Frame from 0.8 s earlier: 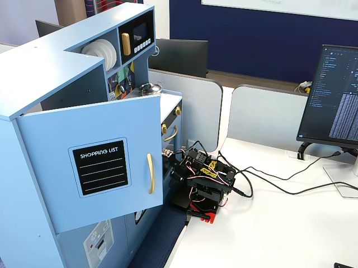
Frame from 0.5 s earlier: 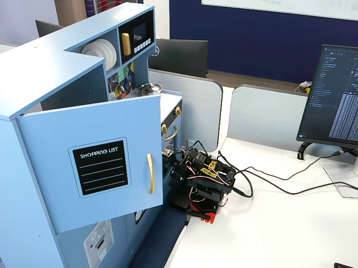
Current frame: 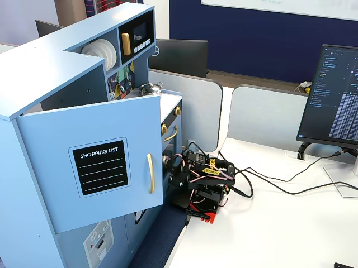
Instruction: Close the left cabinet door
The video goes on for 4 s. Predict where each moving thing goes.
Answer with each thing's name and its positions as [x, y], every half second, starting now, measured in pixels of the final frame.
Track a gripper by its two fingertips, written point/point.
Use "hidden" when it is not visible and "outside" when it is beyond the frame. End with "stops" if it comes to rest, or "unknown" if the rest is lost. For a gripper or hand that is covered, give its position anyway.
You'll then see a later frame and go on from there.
blue cabinet door with shopping list: [98, 162] [98, 162] [98, 162] [98, 162] [89, 156] [80, 149] [74, 146] stops
black robot gripper: [162, 188]/[166, 194] [167, 216]/[175, 221] [174, 231]/[182, 235] [160, 237]/[169, 242] [137, 212]/[144, 218] [115, 187]/[119, 195] [110, 173]/[113, 181] [132, 176]/[136, 183] [154, 178]/[160, 185]

